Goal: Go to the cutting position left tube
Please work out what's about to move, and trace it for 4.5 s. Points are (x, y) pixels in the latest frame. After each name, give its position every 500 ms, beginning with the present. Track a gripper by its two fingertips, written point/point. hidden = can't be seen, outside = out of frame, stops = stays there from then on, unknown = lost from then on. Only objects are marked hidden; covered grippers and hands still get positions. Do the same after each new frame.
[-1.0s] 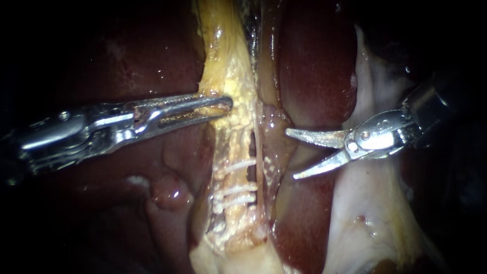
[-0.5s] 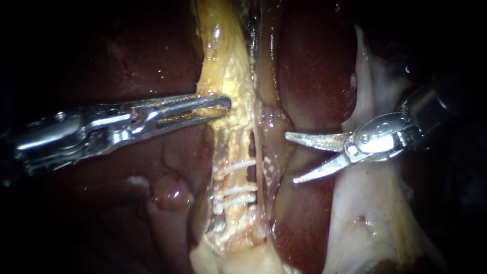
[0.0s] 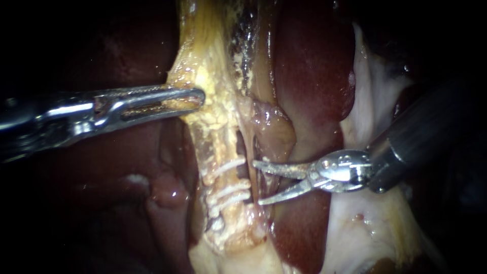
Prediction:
left gripper: (203, 93)/(202, 104) (199, 94)/(198, 105) (196, 96)/(194, 107) (192, 97)/(191, 107) (191, 93)/(190, 104) (192, 92)/(191, 102) (194, 92)/(193, 103) stops
right gripper: (253, 163)/(259, 202) (243, 165)/(245, 201) (233, 167)/(232, 200) (223, 169)/(220, 200) (217, 176)/(214, 209) (209, 179)/(209, 212) (200, 182)/(205, 211) (188, 192)/(202, 220) (182, 194)/(199, 223) (181, 193)/(199, 221)

